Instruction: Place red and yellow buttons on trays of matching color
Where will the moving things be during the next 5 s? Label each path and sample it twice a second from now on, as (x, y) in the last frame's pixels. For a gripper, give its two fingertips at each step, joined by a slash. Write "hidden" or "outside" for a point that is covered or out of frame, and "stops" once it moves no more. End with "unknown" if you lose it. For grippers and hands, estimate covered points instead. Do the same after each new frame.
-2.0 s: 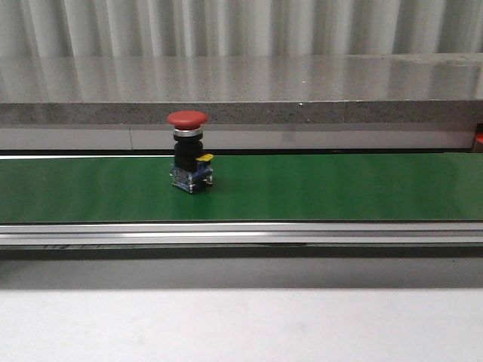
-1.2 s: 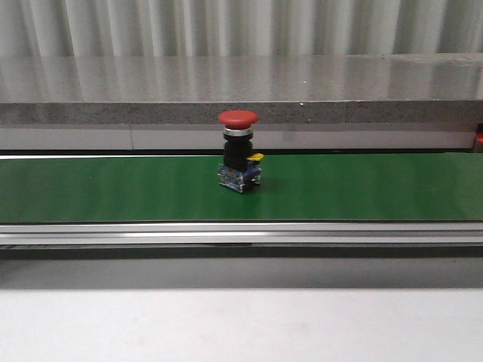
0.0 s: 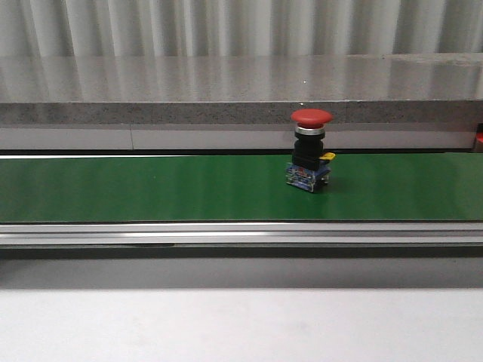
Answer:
red push button: (310, 150) (341, 150) (372, 149) (405, 149) (434, 149) (463, 148) hidden hidden hidden hidden hidden

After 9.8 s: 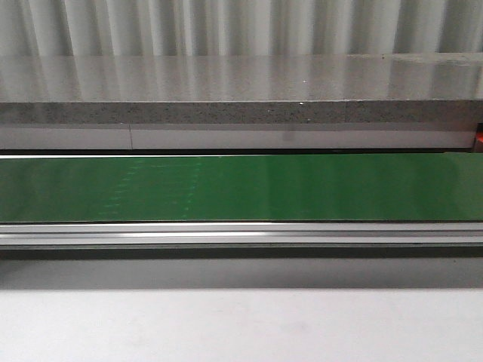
yellow push button: hidden hidden hidden hidden hidden hidden hidden hidden hidden (1, 170) (19, 162)

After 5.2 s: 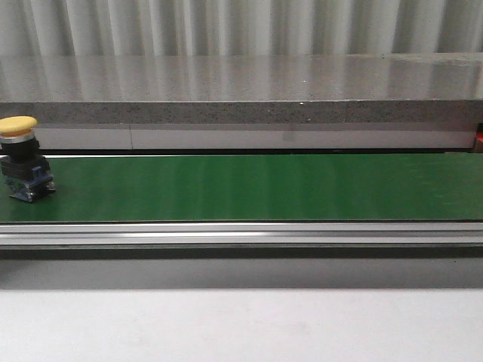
yellow push button: (26, 159) (56, 159) (91, 158) (124, 158) (155, 158) (185, 157) (215, 157) (246, 157) (280, 157) (313, 157) (345, 156)

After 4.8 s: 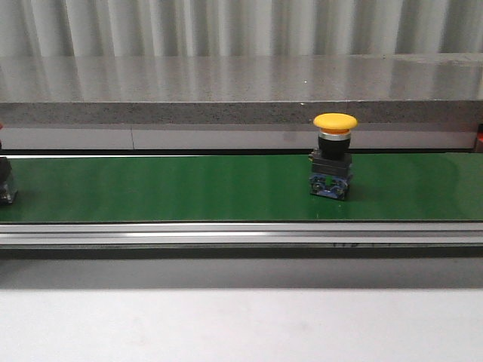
yellow push button: (333, 156) (363, 156) (394, 156) (424, 154) (446, 149) (469, 145) hidden hidden hidden hidden hidden
red push button: (1, 166) (20, 165) (44, 164) (76, 164) (108, 163) (140, 163) (172, 162) (205, 162) (237, 162) (270, 161) (302, 161)

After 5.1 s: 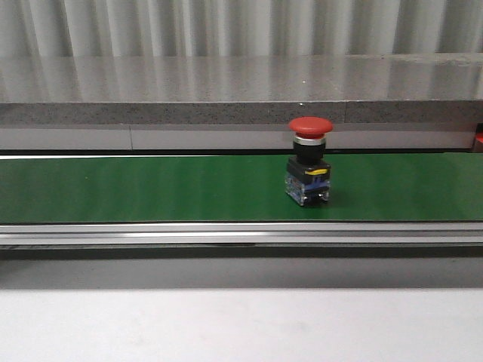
red push button: (309, 161) (343, 161) (375, 161) (409, 160) (443, 160) (473, 159) hidden hidden hidden hidden hidden
black gripper: outside outside outside outside (451, 130)/(481, 124) (449, 152)/(481, 152) outside outside outside outside outside

